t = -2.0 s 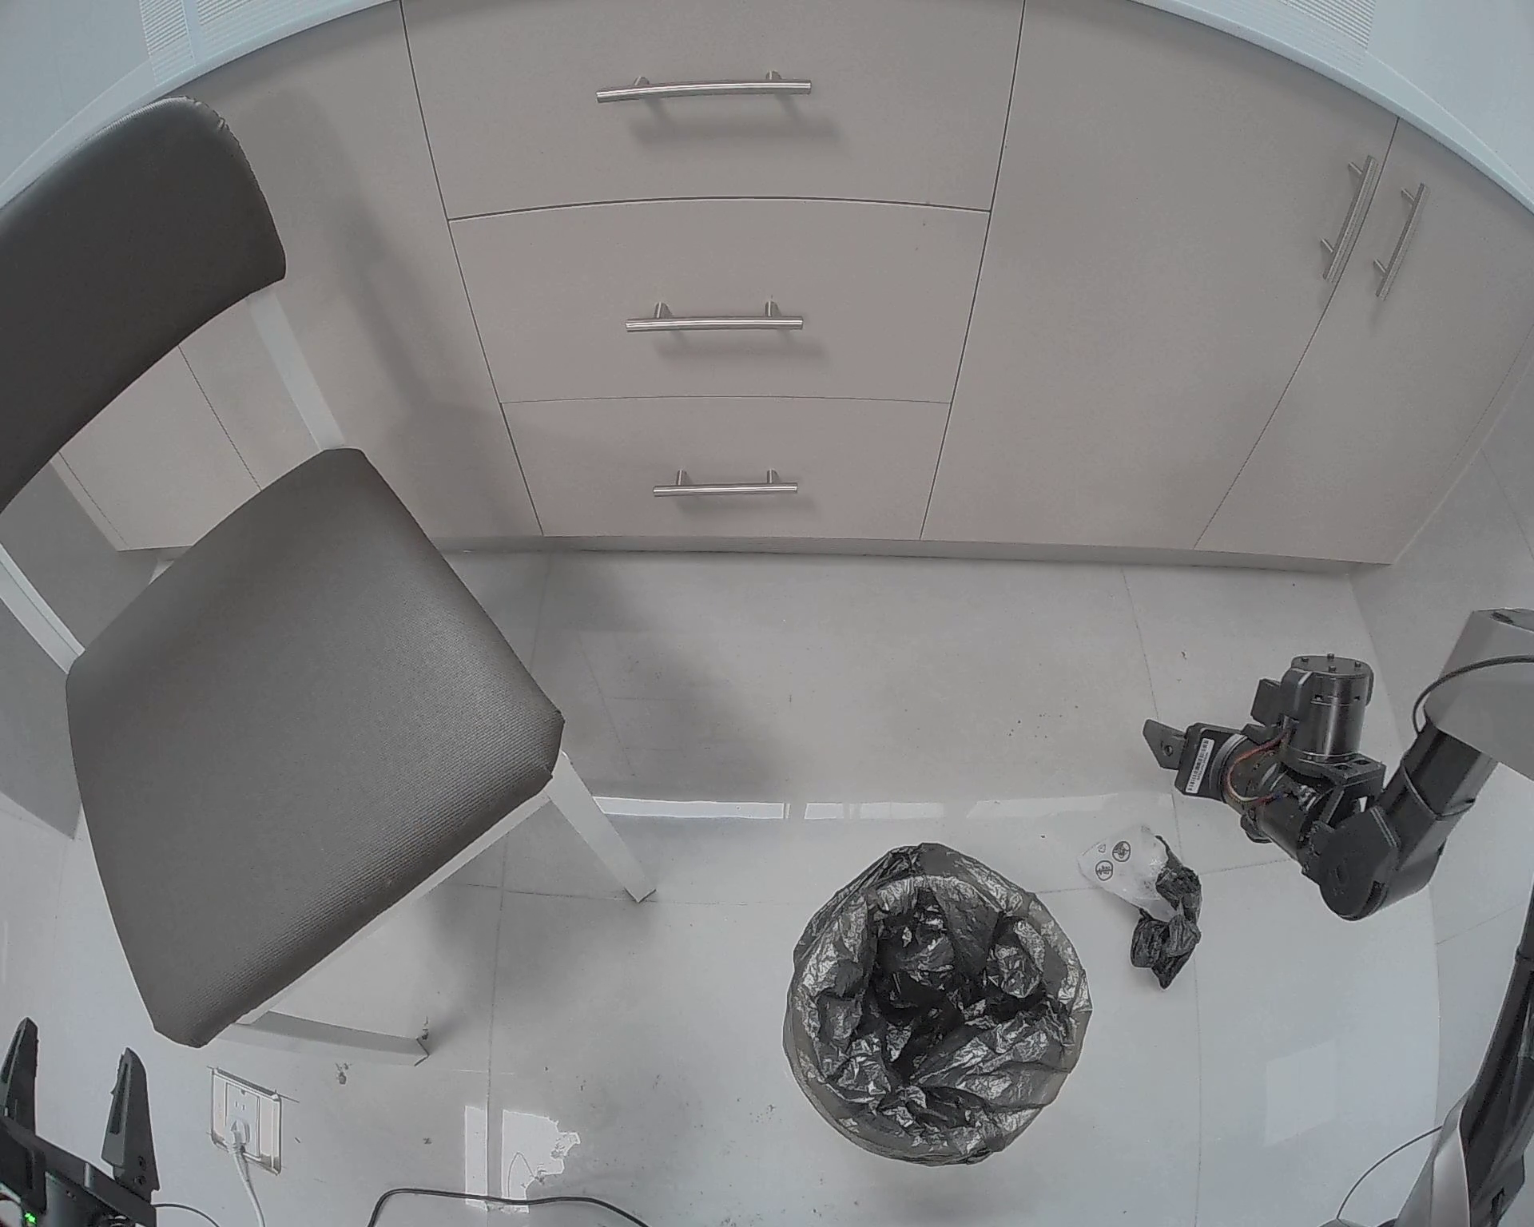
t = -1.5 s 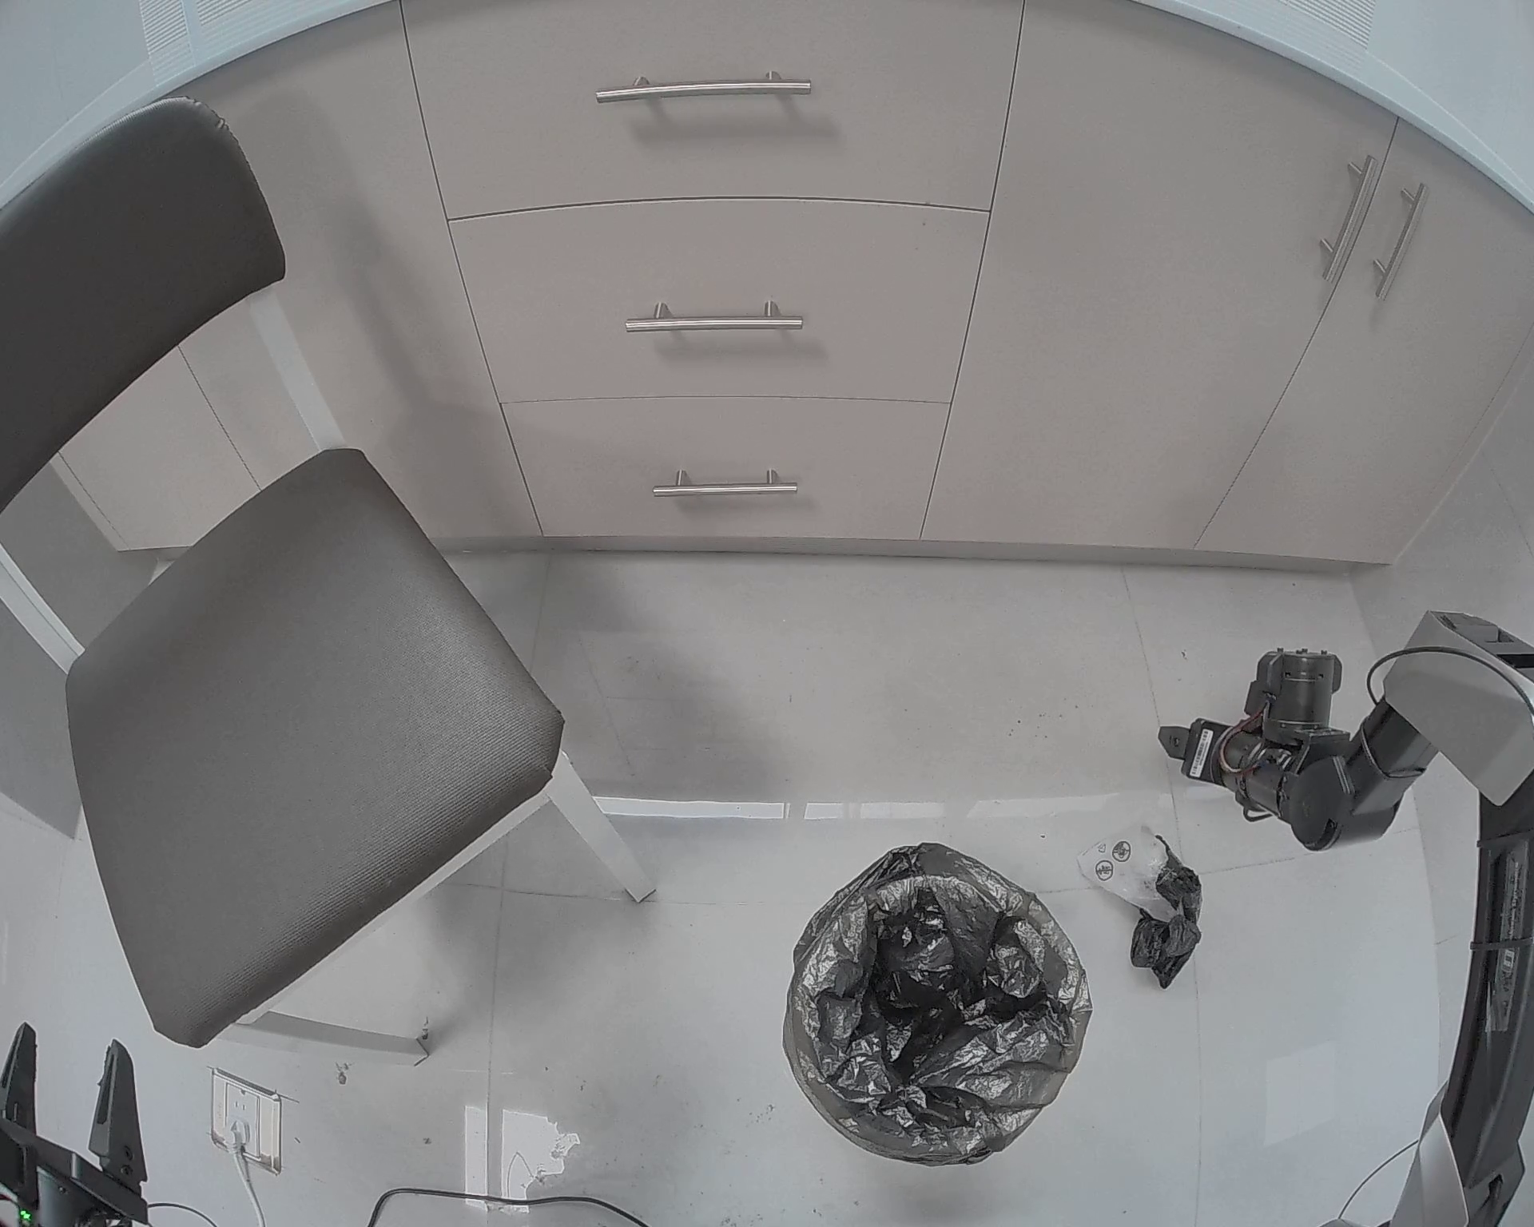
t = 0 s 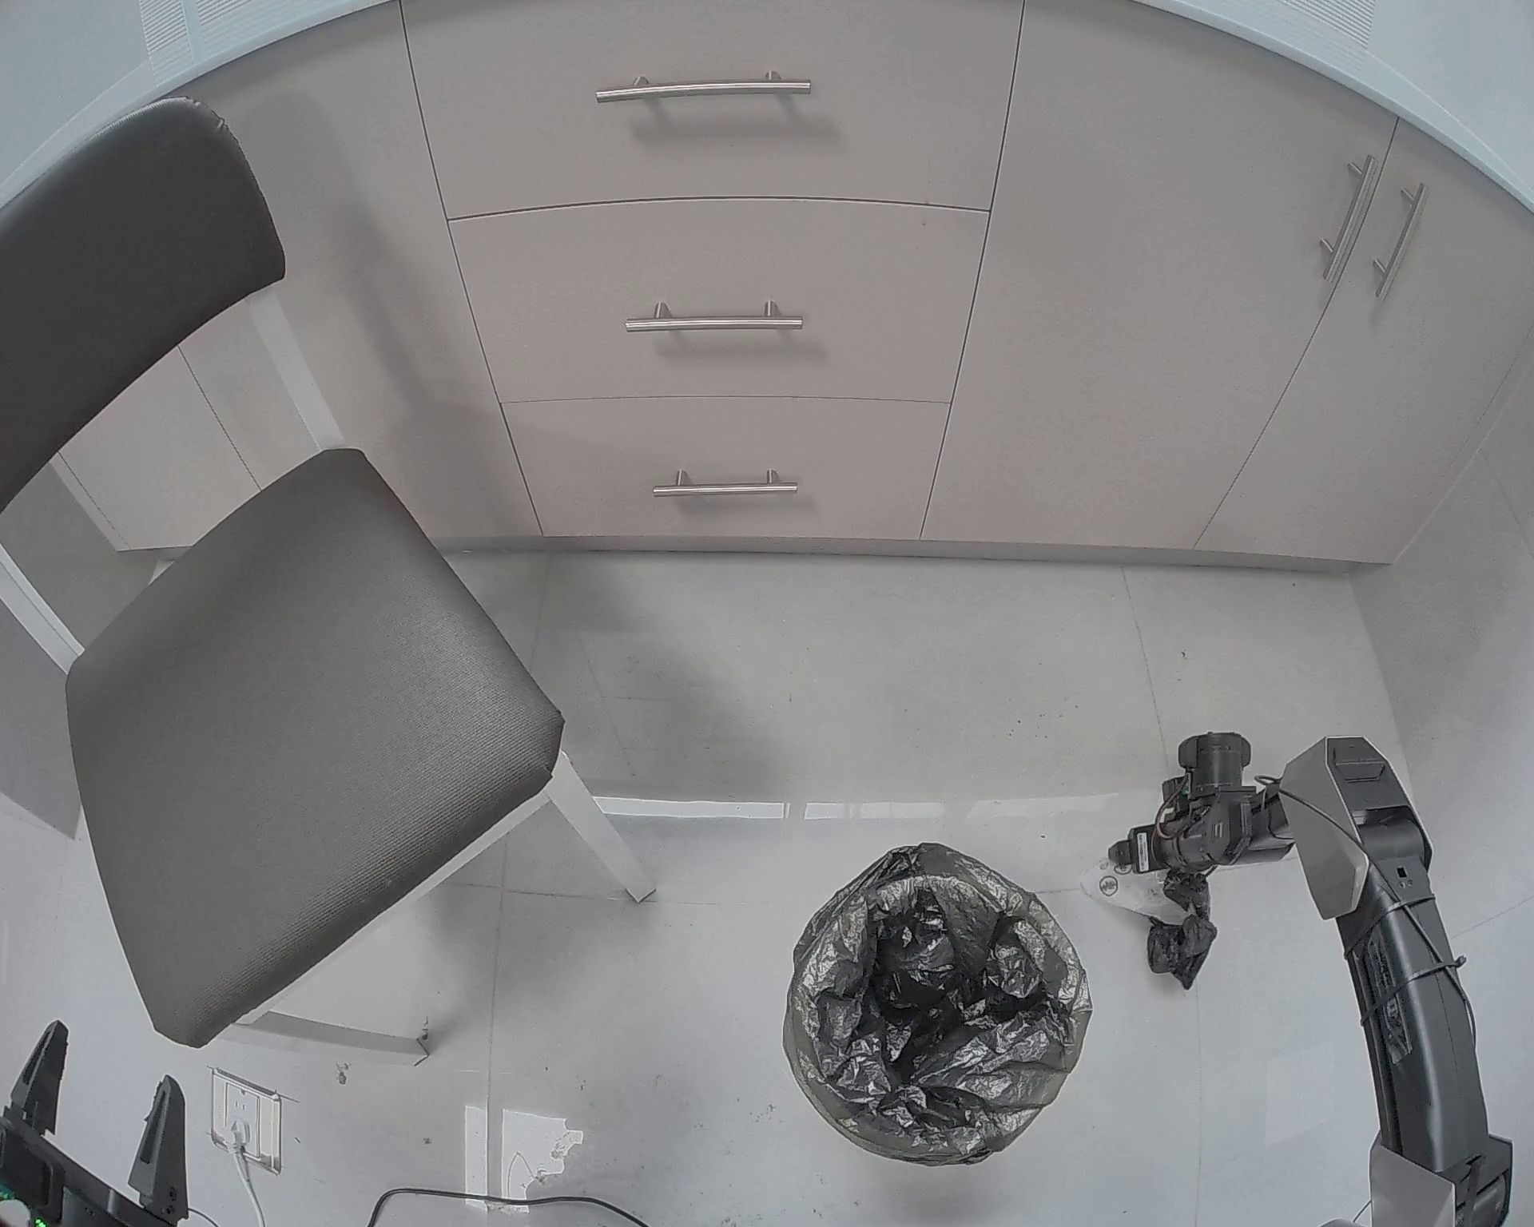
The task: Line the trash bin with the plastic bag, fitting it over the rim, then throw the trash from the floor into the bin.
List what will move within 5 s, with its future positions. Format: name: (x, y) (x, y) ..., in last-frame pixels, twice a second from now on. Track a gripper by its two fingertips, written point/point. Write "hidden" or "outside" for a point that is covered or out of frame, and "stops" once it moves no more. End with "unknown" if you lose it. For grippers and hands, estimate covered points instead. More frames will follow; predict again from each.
crumpled white and black trash: (1155, 911) (1170, 918) (1168, 937) (1169, 946) (1184, 895) (1202, 781) (1207, 721) (1153, 741) (1084, 788) (1004, 867) (971, 918)
robot's right gripper: (1119, 849)/(1188, 835) (1113, 879)/(1182, 862) (1146, 871)/(1153, 870) (1154, 876)/(1157, 875) (1168, 827)/(1171, 827) (1191, 687)/(1195, 687) (1184, 604)/(1188, 603) (1107, 607)/(1113, 605) (1026, 630)/(1033, 628) (937, 726)/(943, 723) (903, 786)/(909, 783)

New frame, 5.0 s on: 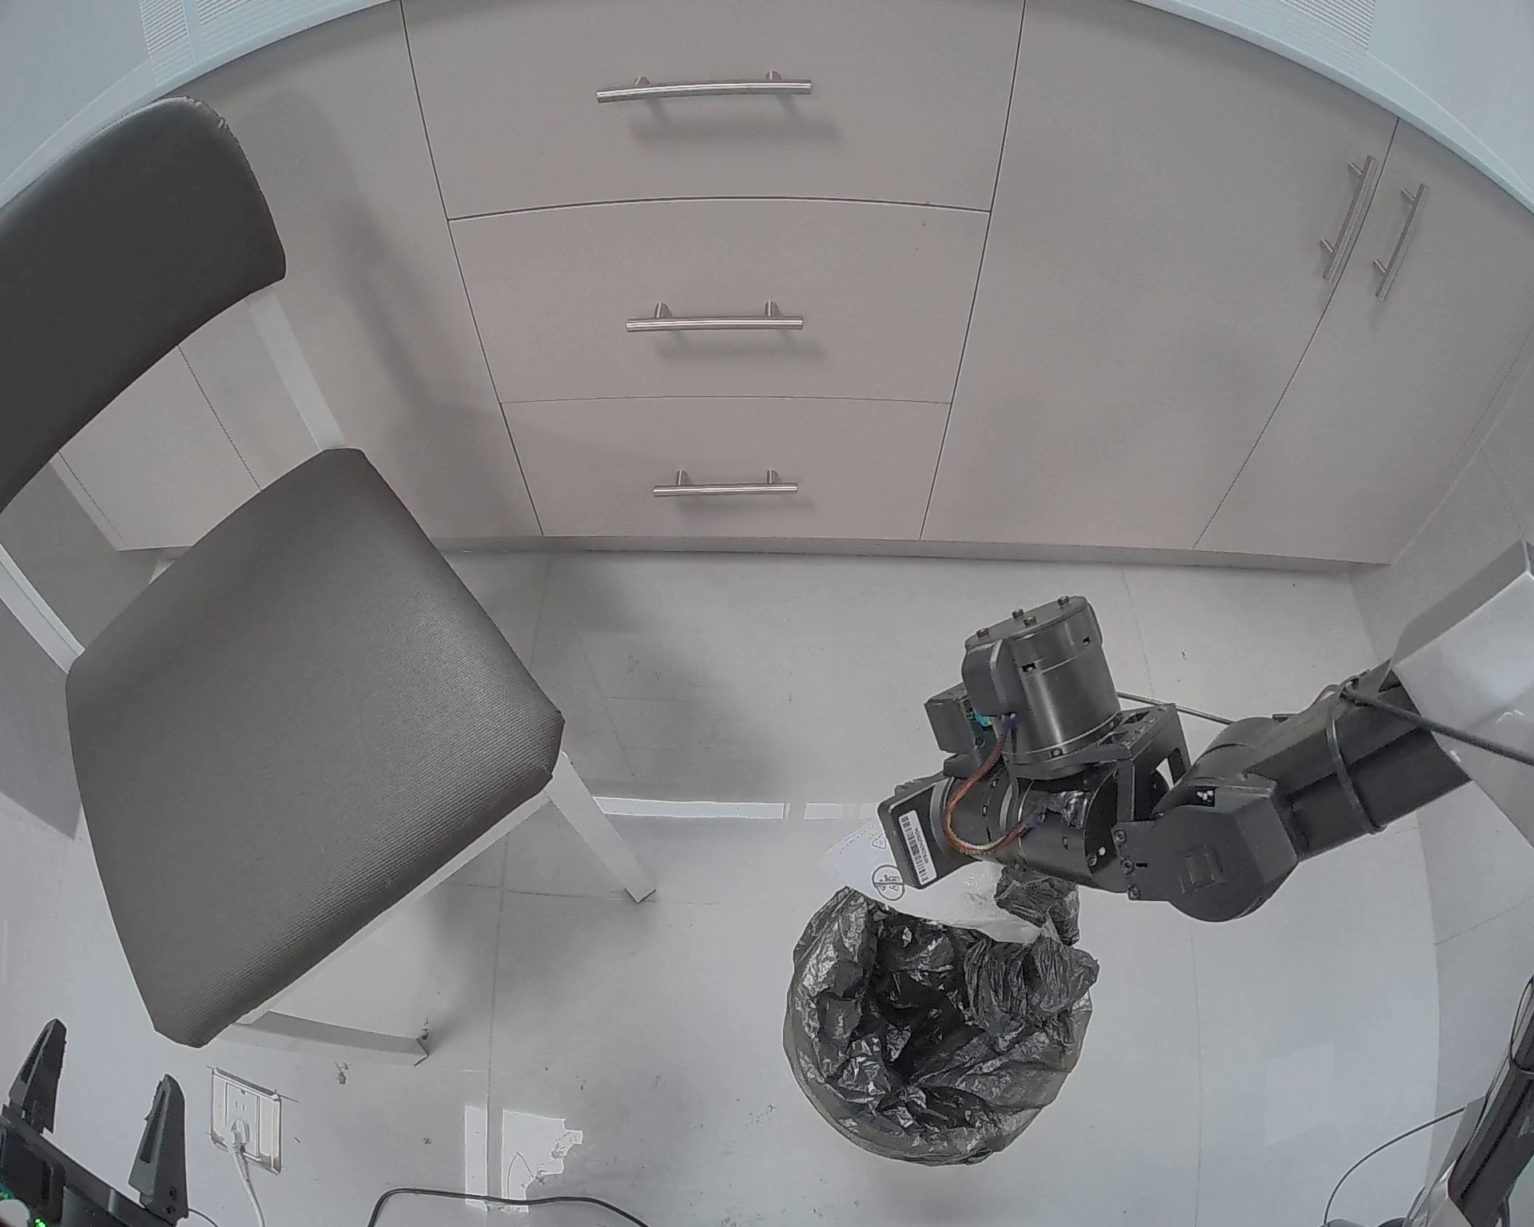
crumpled white and black trash: (971, 918) (949, 947) (929, 976) (920, 987) stops
robot's right gripper: (903, 786)/(909, 783) (875, 825)/(881, 822) (858, 854)/(887, 837) (817, 886)/(931, 819) (817, 889)/(932, 823) (872, 866)/(877, 863) (864, 892)/(868, 889) (869, 932)/(874, 929) (883, 959)/(887, 956) stops

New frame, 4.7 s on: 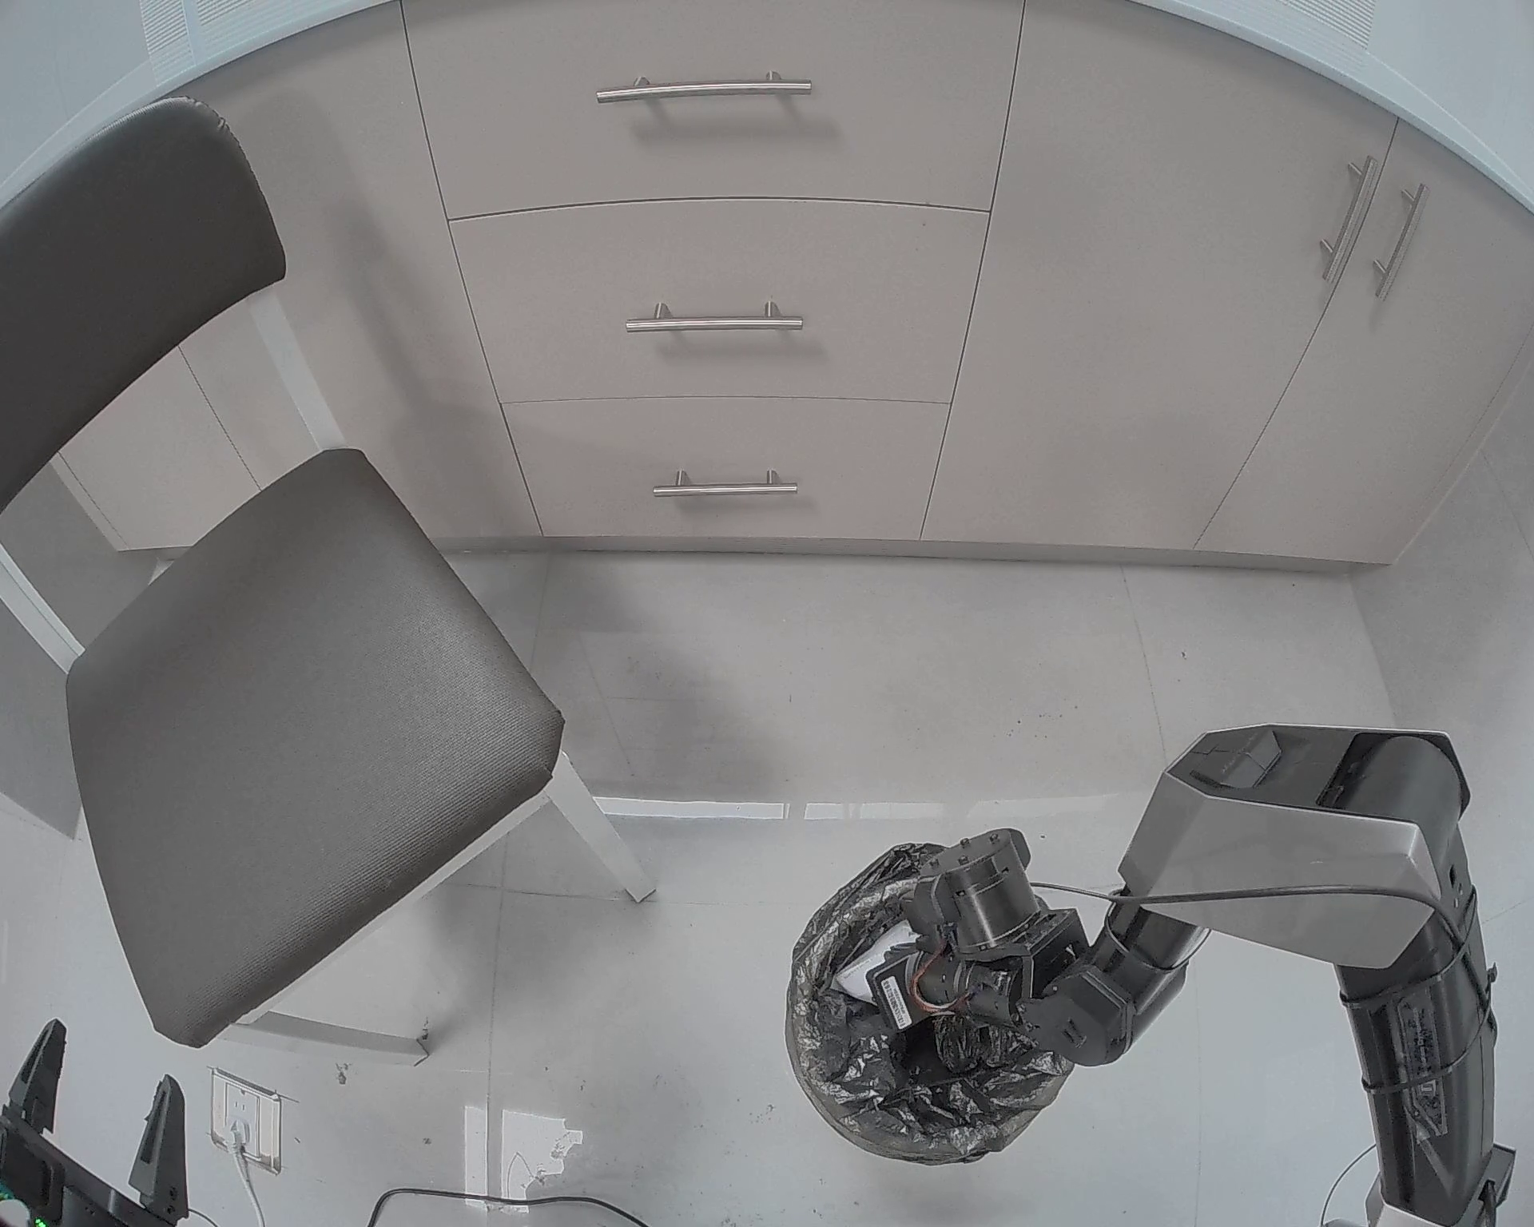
crumpled white and black trash: (932, 987) (930, 989) (930, 990) (930, 990) (930, 990) (930, 990) (930, 990) (928, 992) (922, 994) (919, 1002) (915, 1014)
robot's right gripper: (889, 950)/(894, 947) (884, 948)/(888, 946) (891, 945)/(895, 944) (917, 873)/(922, 873) (924, 846)/(930, 846) (965, 978)/(970, 978) (948, 992)/(953, 992) (950, 1041)/(955, 1041) (961, 1096)/(966, 1095) (949, 1091)/(954, 1090) (949, 1119)/(953, 1118)

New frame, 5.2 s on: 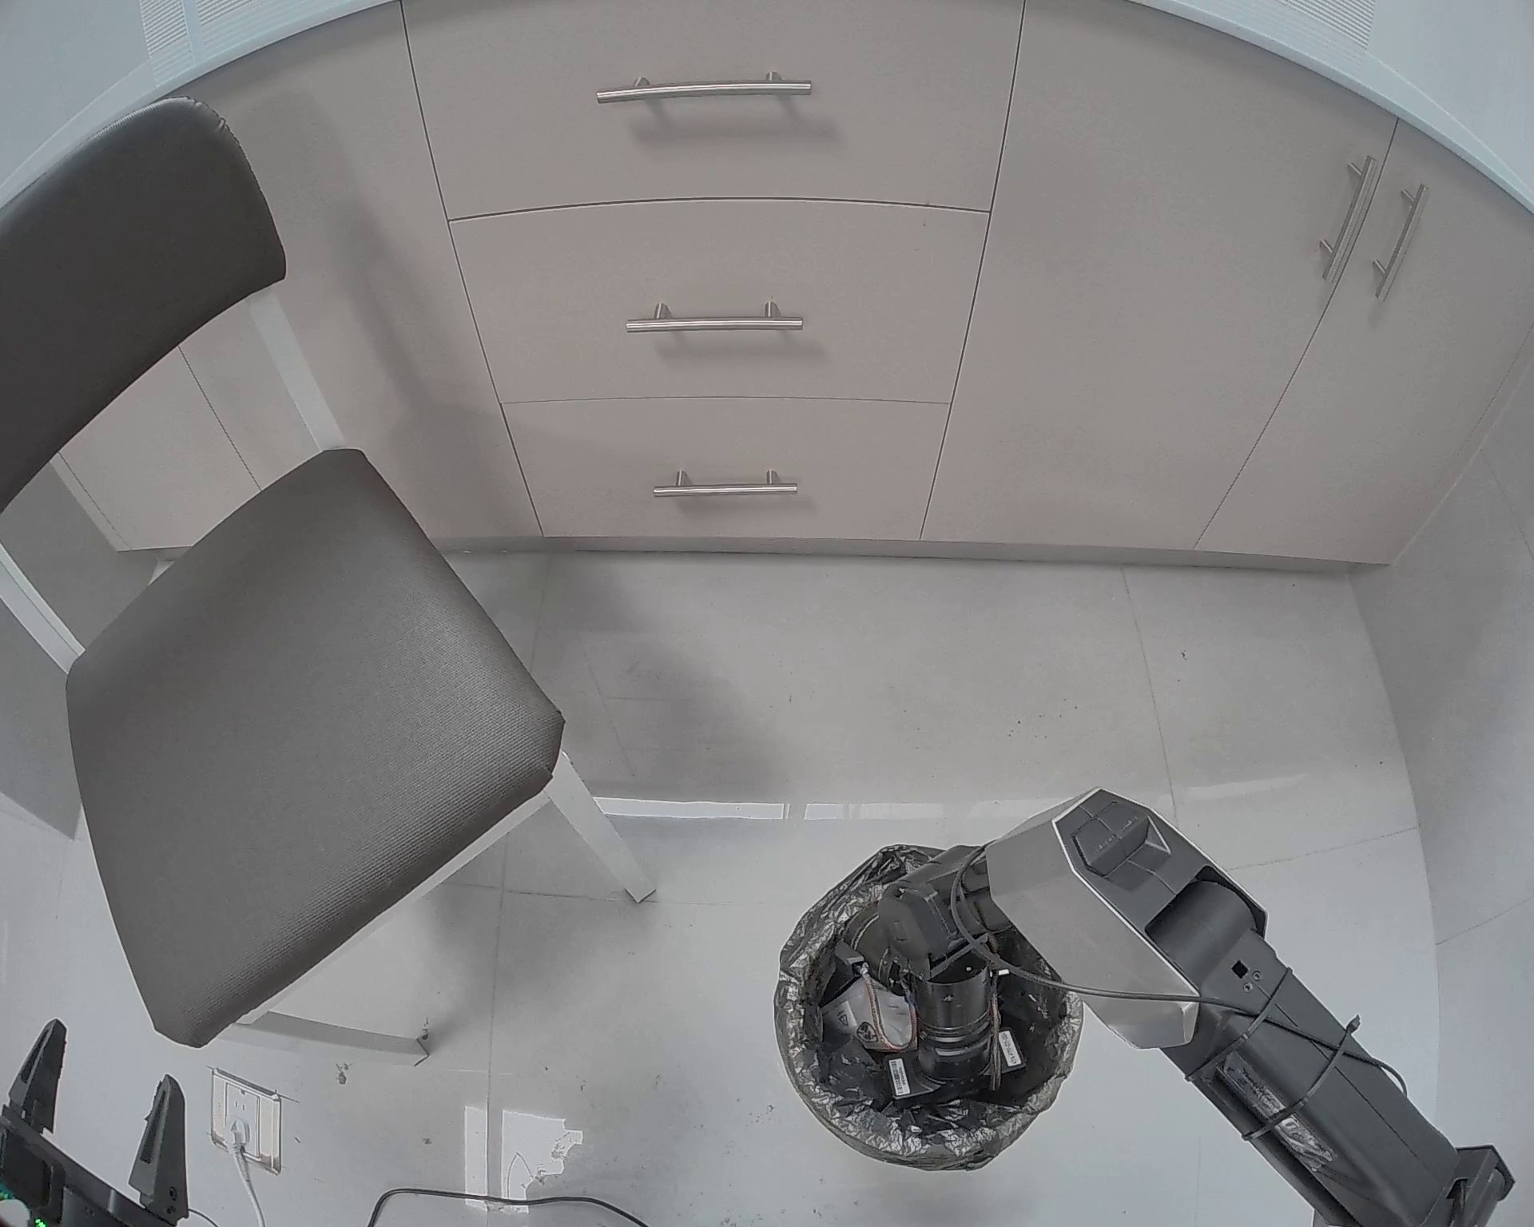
robot's right gripper: (952, 1119)/(957, 1118) (958, 1087)/(962, 1085) (970, 1026)/(975, 1024) (1051, 946)/(1057, 944) (1255, 817)/(1261, 815) outside outside stops

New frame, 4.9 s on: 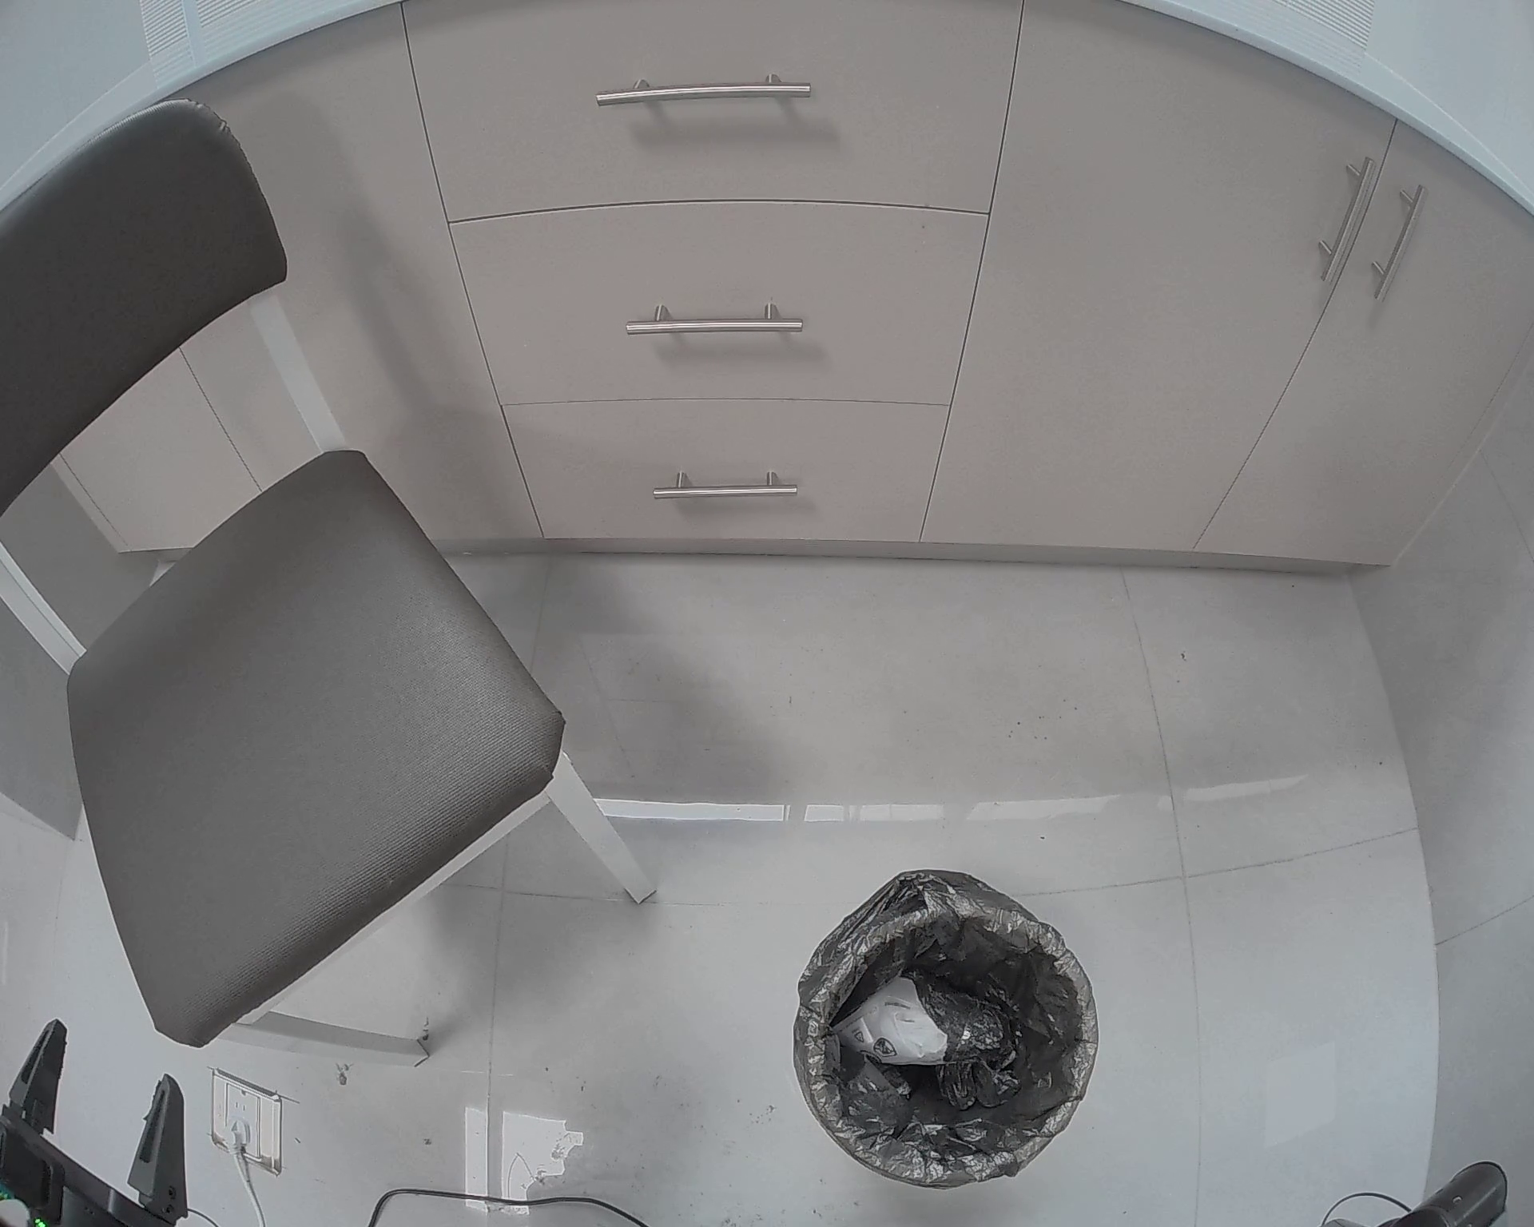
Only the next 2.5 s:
robot's right gripper: outside outside (1532, 973)/outside (1490, 1000)/(1493, 998) (1476, 1014)/(1479, 1011) (1476, 1014)/(1479, 1011)

